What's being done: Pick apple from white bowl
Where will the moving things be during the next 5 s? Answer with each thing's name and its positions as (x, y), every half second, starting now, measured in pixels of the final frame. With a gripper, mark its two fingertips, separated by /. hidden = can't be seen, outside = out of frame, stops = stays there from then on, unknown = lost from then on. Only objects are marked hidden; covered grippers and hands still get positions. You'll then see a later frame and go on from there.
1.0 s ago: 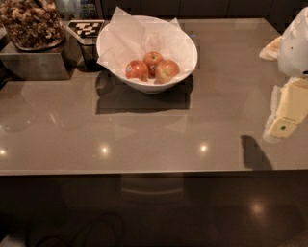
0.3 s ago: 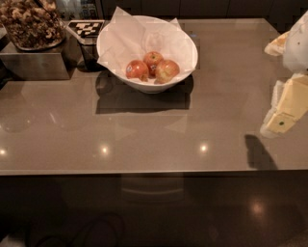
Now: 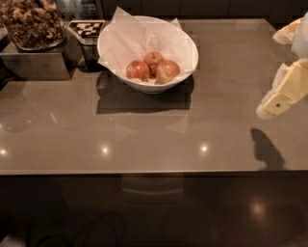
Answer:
robot gripper with yellow fingers: (260, 114)/(274, 38) (247, 90)/(266, 22) (230, 77)/(253, 17) (208, 68)/(227, 15) (195, 65)/(209, 20) (189, 63)/(202, 23) (178, 62)/(189, 24) (162, 59)/(174, 25) (154, 61)/(169, 31) (157, 72)/(171, 45) (159, 82)/(172, 56)

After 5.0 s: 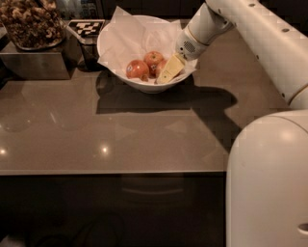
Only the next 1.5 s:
robot gripper with yellow fingers: (159, 82)/(172, 56) (158, 83)/(171, 60) (158, 82)/(168, 62) (158, 76)/(167, 59)

